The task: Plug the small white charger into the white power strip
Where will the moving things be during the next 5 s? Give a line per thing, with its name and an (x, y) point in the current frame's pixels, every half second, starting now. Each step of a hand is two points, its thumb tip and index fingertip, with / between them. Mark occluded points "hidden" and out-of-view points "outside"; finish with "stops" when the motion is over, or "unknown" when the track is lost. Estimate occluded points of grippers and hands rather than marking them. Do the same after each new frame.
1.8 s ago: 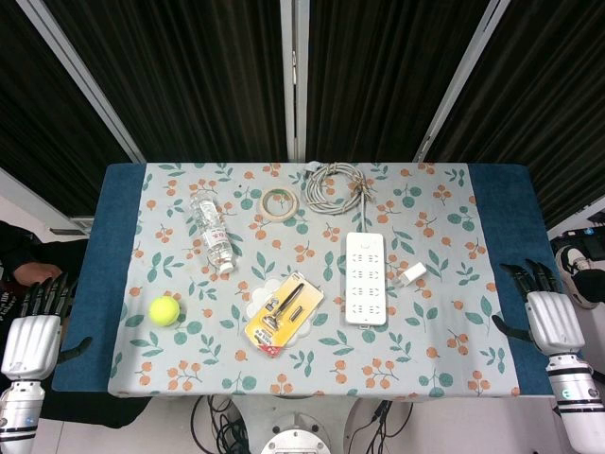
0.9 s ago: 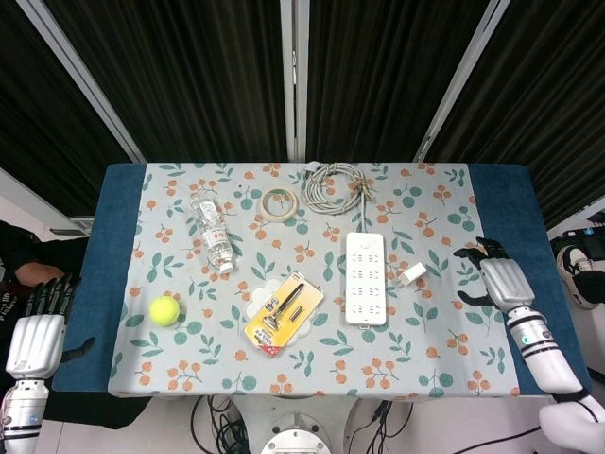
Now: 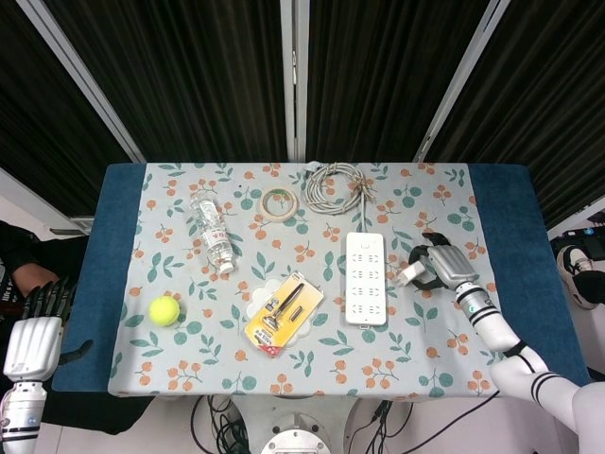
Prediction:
small white charger: (411, 273) (414, 268) (438, 260) (453, 254) (437, 254) stops
right robot hand: (413, 281)/(410, 262) (422, 274)/(421, 256) (439, 268)/(438, 249) (450, 263)/(448, 243) (434, 264)/(430, 243) (427, 266)/(417, 240) (431, 268)/(420, 238) (439, 274)/(431, 241) (446, 273)/(441, 245) (442, 270)/(439, 248) (435, 266)/(435, 248)

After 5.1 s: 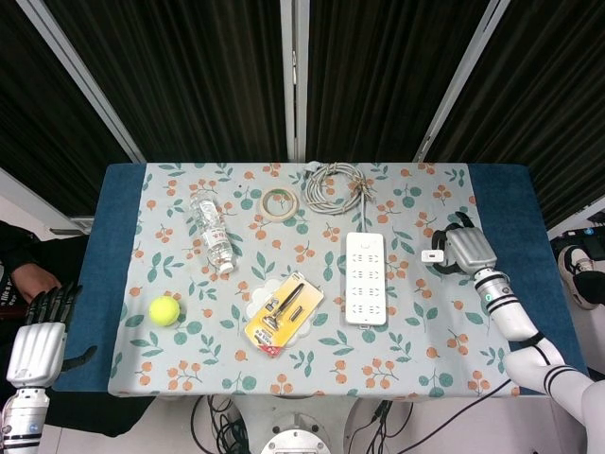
small white charger: (432, 256) (396, 252) (374, 250) (367, 251) (366, 251) (371, 251) (368, 252) stops
right robot hand: (434, 265)/(434, 248) (397, 260)/(399, 243) (375, 259)/(377, 242) (367, 259)/(370, 243) (366, 259)/(370, 243) (370, 259)/(374, 243) (369, 260)/(372, 243) (370, 262)/(372, 245) (376, 254)/(368, 237) (379, 256)/(372, 242) (362, 249)/(360, 240)

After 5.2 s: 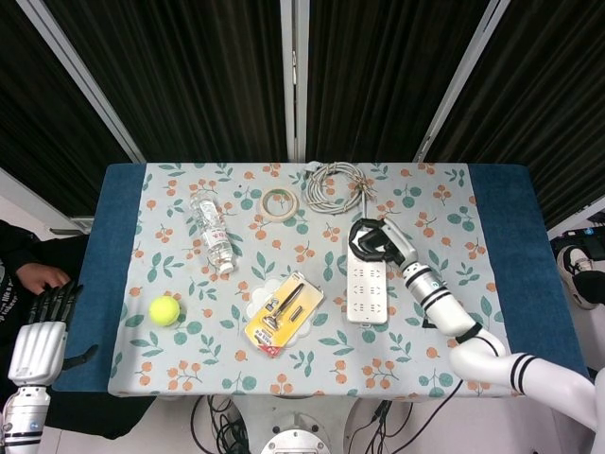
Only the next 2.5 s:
right robot hand: (351, 244)/(351, 237) (342, 242)/(343, 236) (342, 243)/(343, 237) (345, 245)/(346, 238) (350, 244)/(351, 236) (379, 247)/(378, 240)

